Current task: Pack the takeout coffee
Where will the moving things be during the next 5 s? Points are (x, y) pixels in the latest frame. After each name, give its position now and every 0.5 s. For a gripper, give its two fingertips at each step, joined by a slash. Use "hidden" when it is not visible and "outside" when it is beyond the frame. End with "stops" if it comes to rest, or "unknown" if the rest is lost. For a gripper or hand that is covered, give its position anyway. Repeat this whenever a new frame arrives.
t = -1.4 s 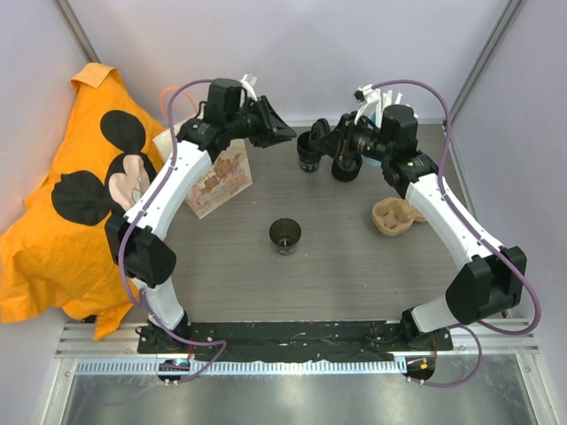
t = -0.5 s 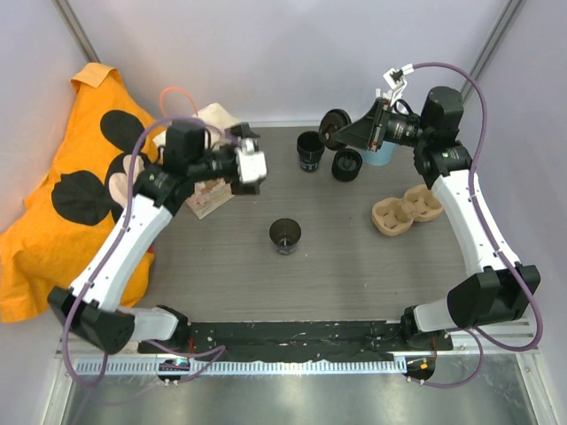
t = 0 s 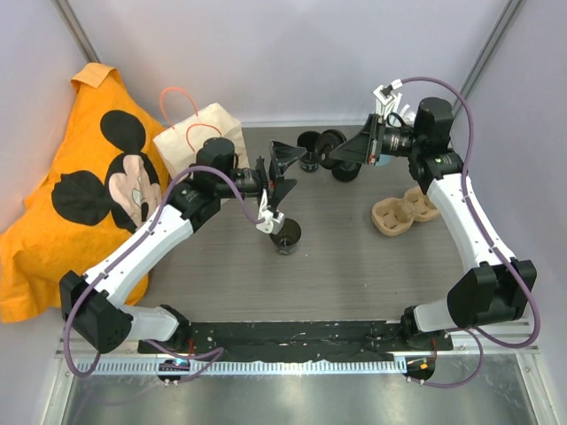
black cup lid: (330, 149) (332, 156) (333, 163) (333, 168) (333, 171) (333, 172) (333, 172) (330, 172) (309, 171) (275, 170) (277, 188)
robot's left gripper: (305, 153)/(296, 183) (319, 171)/(309, 188) (322, 184)/(313, 197) (325, 176)/(316, 190) (326, 180)/(320, 189) (325, 182)/(322, 187) (325, 185)/(323, 187) (324, 185)/(323, 186) (306, 182)/(306, 184) (278, 185)/(278, 187) (285, 208)/(285, 210)
robot's right gripper: (331, 154)/(332, 153) (331, 162)/(332, 162) (333, 169)/(334, 168) (332, 177)/(333, 175) (332, 178)/(334, 177) (332, 178)/(333, 177) (332, 179)/(333, 177) (332, 179)/(333, 178) (339, 170)/(347, 164) (350, 169)/(362, 164) (347, 186)/(358, 182)

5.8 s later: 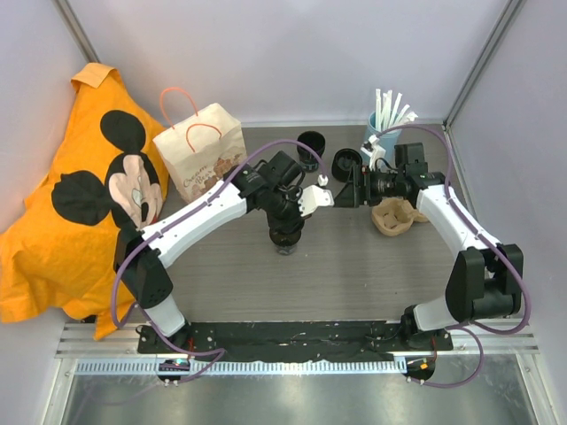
black cup lid: (287, 220) (287, 230) (286, 232) (287, 234) (286, 231) stops
robot's left gripper: (291, 230)/(291, 231) (291, 239)/(292, 240) (290, 241)/(290, 243) (291, 242)/(292, 244) (290, 238)/(291, 240) (288, 236)/(288, 237) stops
robot's right gripper: (333, 204)/(347, 202) (322, 211)/(334, 212) (310, 219)/(322, 222) (307, 221)/(318, 223) (305, 223)/(316, 224) (304, 225)/(315, 226) (303, 228)/(314, 228) (301, 223)/(311, 224) stops

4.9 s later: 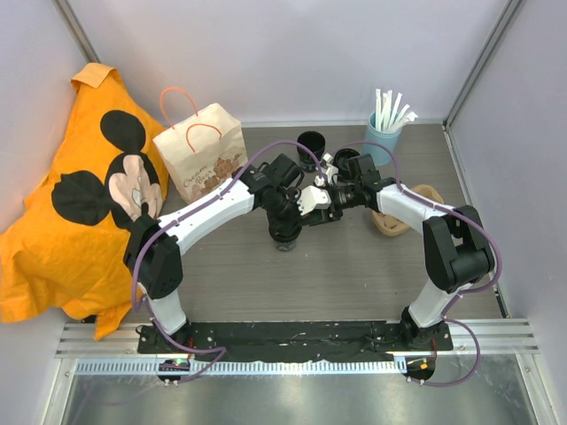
robot's right gripper: (299, 224)/(309, 224) (299, 224)/(310, 225) (298, 223)/(308, 225) (300, 220)/(308, 225) (300, 220)/(307, 224) (299, 217)/(306, 221) (297, 218)/(304, 222) (297, 219)/(303, 223) (295, 223)/(301, 226) stops

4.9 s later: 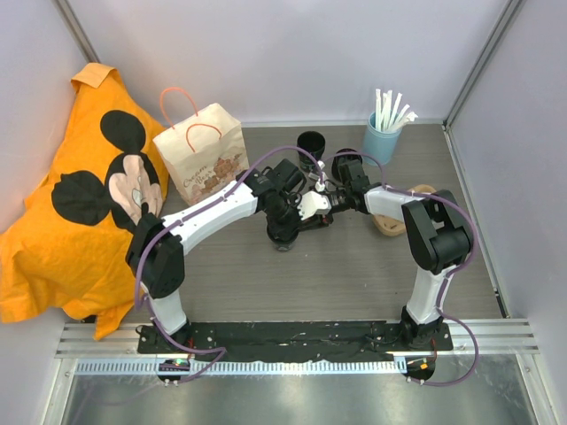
robot's left gripper: (288, 237)/(288, 239) (288, 237)/(288, 239) (288, 238)/(289, 239) (287, 237)/(288, 239) (287, 238)/(287, 239) (286, 236)/(287, 240) (286, 236)/(287, 240) (286, 235)/(288, 241) (285, 234)/(288, 241) (285, 225)/(288, 233) (267, 213)/(272, 220)

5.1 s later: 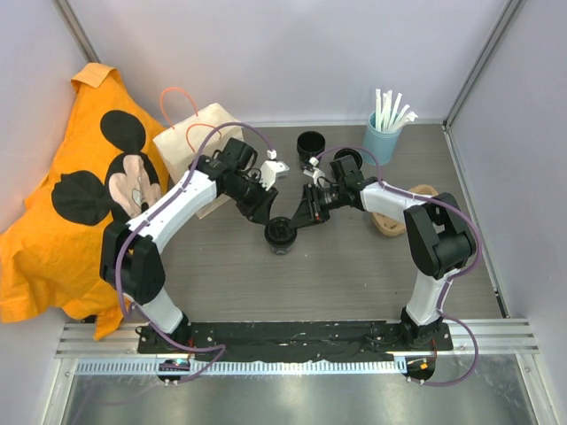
robot's left gripper: (264, 216)/(269, 223) (262, 226)/(269, 230) (258, 224)/(267, 228) (262, 227)/(272, 229) (264, 230)/(272, 231) (267, 232)/(272, 232) stops

